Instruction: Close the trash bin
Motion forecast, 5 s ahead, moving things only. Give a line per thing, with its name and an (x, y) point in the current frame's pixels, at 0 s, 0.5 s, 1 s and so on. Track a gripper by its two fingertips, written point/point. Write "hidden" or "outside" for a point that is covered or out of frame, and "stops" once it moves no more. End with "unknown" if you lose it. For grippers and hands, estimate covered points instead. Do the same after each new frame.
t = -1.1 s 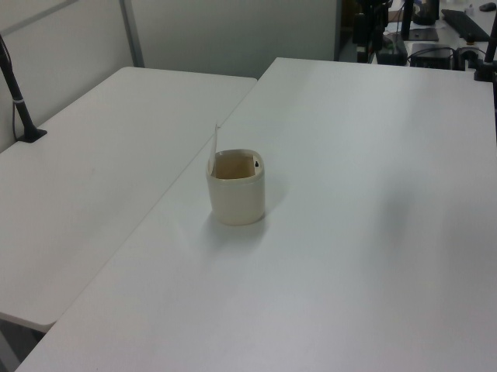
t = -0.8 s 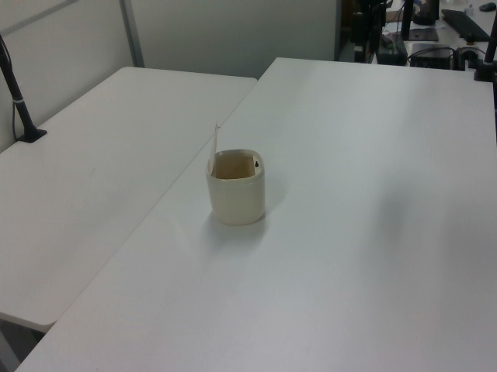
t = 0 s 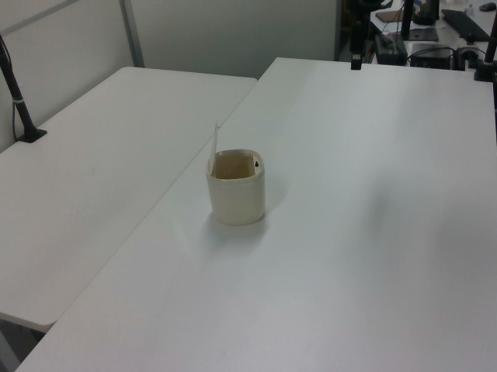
cream trash bin lid: (214, 150) (214, 150) (214, 150) (214, 150) (214, 150) (219, 151) (231, 160) (235, 165) stops
gripper: (360, 58)/(356, 70) (349, 76)/(350, 82) (285, 102)/(285, 102) (221, 104)/(221, 104) (201, 117)/(201, 117) (218, 131)/(218, 132) (236, 153)/(236, 154) (241, 163)/(241, 163) (241, 164)/(241, 164) (257, 134)/(257, 135) (330, 75)/(330, 85)

